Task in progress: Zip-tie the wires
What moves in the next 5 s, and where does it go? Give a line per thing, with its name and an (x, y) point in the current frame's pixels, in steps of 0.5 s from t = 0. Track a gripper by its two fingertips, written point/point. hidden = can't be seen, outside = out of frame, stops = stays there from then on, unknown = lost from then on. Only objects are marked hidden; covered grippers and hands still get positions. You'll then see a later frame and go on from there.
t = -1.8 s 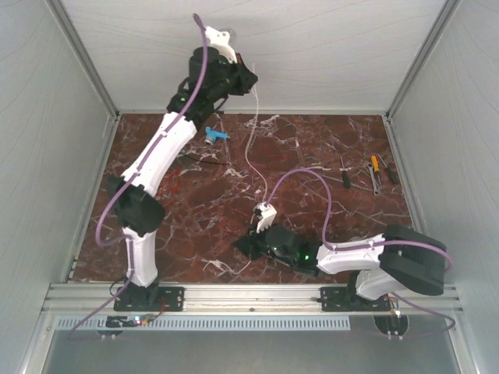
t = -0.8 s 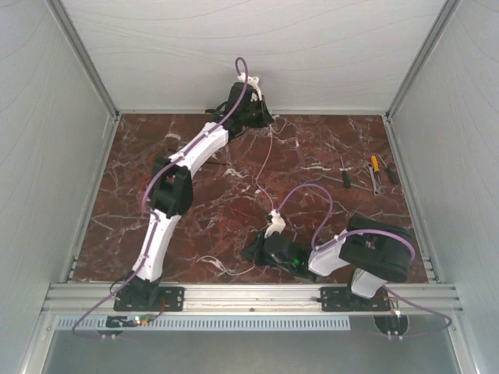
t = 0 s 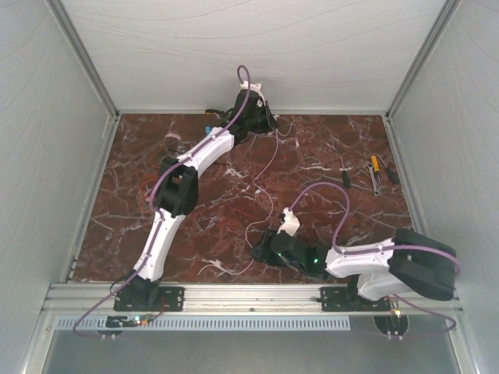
robot's left gripper: (279, 126)/(279, 126) (272, 126)/(289, 122) (267, 94)/(289, 91) (205, 105)/(235, 104) (156, 160)/(184, 153) (152, 172)/(175, 161) (148, 161)/(166, 149) (153, 147)/(166, 139) (164, 177)/(174, 169) (168, 171)/(172, 167) (171, 175)/(173, 172)
robot's right gripper: (251, 251)/(262, 252) (263, 240)/(286, 240) (278, 223)/(302, 223) (282, 213)/(309, 214) (288, 200)/(314, 203) (280, 196)/(304, 197) (284, 181)/(310, 180) stops

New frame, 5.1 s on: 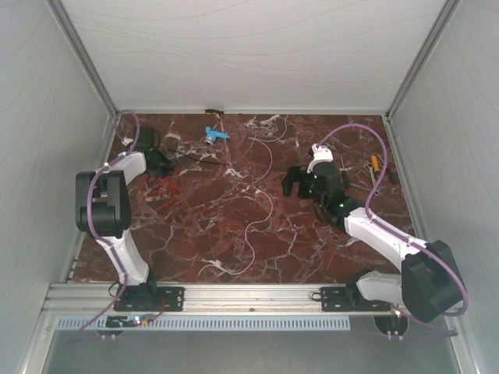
green wire: (162, 178) (162, 178) (155, 150) (147, 123) (137, 100) (139, 105) (127, 90) (109, 81) (109, 86) (116, 89) (124, 92)
orange wire: (159, 189) (159, 189) (158, 189) (158, 188) (169, 179) (178, 187) (169, 185) (160, 181) (159, 183) (160, 188) (162, 193)
red wire: (163, 183) (163, 183) (161, 176) (159, 170) (170, 160) (173, 183) (168, 185) (156, 179) (155, 182) (156, 186) (157, 190)
robot's left gripper: (171, 174)/(173, 172) (172, 170)/(172, 170) (147, 130)/(148, 130) (135, 101)/(136, 101) (122, 68)/(123, 68) (128, 75)/(129, 75) (106, 47)/(107, 47) outside outside (75, 11)/(76, 10) (77, 15)/(78, 15)
robot's right gripper: (283, 182)/(308, 180) (283, 182)/(308, 180) (281, 178)/(306, 176) (255, 172)/(277, 159) (188, 168)/(205, 145) (147, 148)/(165, 126) (139, 158)/(153, 145) (138, 173)/(147, 164) (137, 189)/(151, 175) (141, 188)/(158, 167) (160, 196)/(170, 173)

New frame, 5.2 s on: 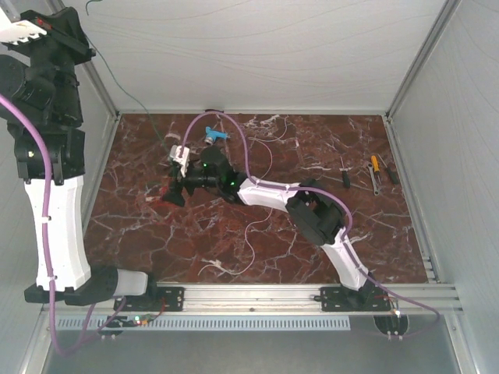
green wire: (127, 93) (125, 95) (127, 99) (130, 106) (137, 99) (151, 95) (165, 94) (173, 96) stops
red wire: (157, 192) (159, 195) (159, 197) (158, 200) stops
robot's left gripper: (72, 7)/(73, 7) outside outside outside outside (103, 25)/(104, 25) (143, 43)/(143, 43) (150, 48)/(150, 48) (154, 46)/(154, 46) (148, 38)/(148, 38) (149, 37)/(149, 37)
robot's right gripper: (160, 199)/(167, 176) (159, 188)/(159, 186) (157, 182)/(157, 181) (156, 187)/(163, 180) (167, 166)/(185, 158) (215, 173)/(234, 161) (230, 190)/(245, 167) (211, 183)/(225, 159) (208, 176)/(223, 156) (202, 186)/(210, 175) (205, 186)/(215, 172)

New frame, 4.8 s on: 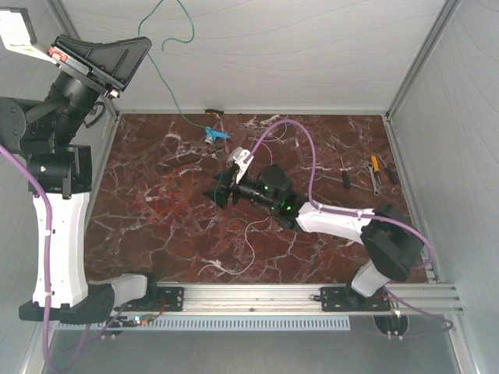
green wire: (175, 99) (175, 99) (175, 99) (177, 101) (220, 124) (254, 166) (258, 184) (258, 195) stops
robot's left gripper: (149, 37)/(149, 38) (149, 37)/(149, 37) (148, 37)/(148, 37) (148, 34)/(148, 34) (203, 54)/(203, 54) (247, 96)/(247, 95) (263, 129)/(263, 129) (263, 142)/(264, 142) (264, 148)/(264, 148) (263, 153)/(265, 153) (255, 154)/(275, 156)
robot's right gripper: (203, 190)/(213, 176) (212, 183)/(221, 169) (197, 184)/(205, 172) (209, 192)/(209, 191) (242, 226)/(242, 226) (257, 257)/(257, 257) (261, 262)/(262, 262) (251, 259)/(253, 259) (256, 265)/(257, 265) (255, 265)/(261, 264) (251, 260)/(274, 259)

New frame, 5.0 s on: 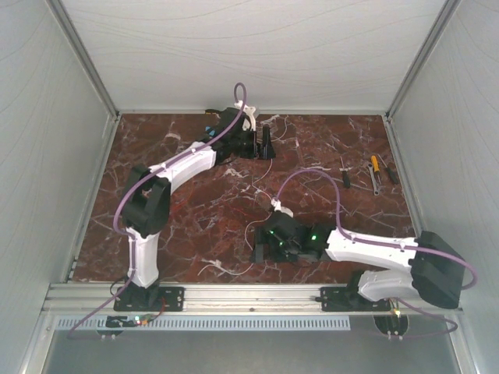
orange wire: (167, 196) (167, 196) (167, 196) (167, 196) (167, 196) (167, 196) (167, 196) (167, 196) (167, 196) (168, 194) (168, 180)
red wire: (157, 202) (157, 202) (157, 202) (157, 202) (157, 202) (157, 202) (157, 202) (157, 202) (158, 202) (159, 201) (168, 198)
robot's left gripper: (255, 154)/(275, 156) (251, 138)/(274, 141) (210, 117)/(240, 121) (156, 168)/(186, 164) (145, 198)/(172, 187) (167, 183)/(191, 175) (168, 177)/(180, 160) (176, 179)/(181, 166) (182, 171)/(190, 161) (193, 168)/(193, 167) (199, 140)/(200, 140)
robot's right gripper: (251, 259)/(274, 259) (258, 232)/(282, 230) (277, 197)/(302, 199) (281, 192)/(307, 191) (279, 185)/(305, 183) (276, 183)/(301, 181) stops

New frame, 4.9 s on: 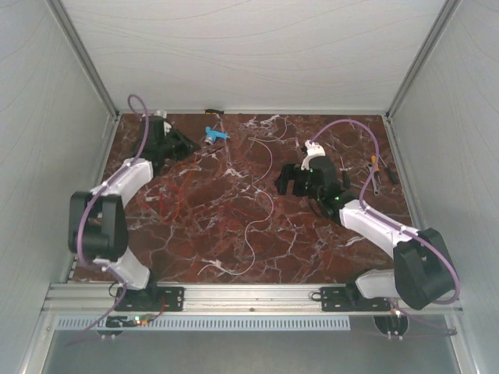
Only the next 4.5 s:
orange wire: (170, 186) (159, 146) (149, 105) (166, 96) (190, 135) (214, 152) (219, 159) (242, 162) (285, 161) (321, 160)
red wire: (166, 198) (179, 202) (193, 205) stops
robot's left gripper: (200, 147)/(200, 147) (180, 105)/(181, 105) (126, 6)/(127, 6) (155, 16)/(156, 17) (182, 66)/(181, 67) (208, 91)/(208, 92) (217, 99)/(216, 100) (221, 101)/(220, 102) (235, 110)/(232, 124) (233, 110)/(227, 137)
robot's right gripper: (276, 182)/(299, 180) (271, 177)/(292, 172) (271, 175)/(291, 167) (273, 163)/(293, 147) (270, 164)/(289, 137) (242, 172)/(257, 135) (237, 153)/(251, 127) (239, 134)/(240, 132) (269, 103)/(270, 101) (328, 50)/(330, 47)

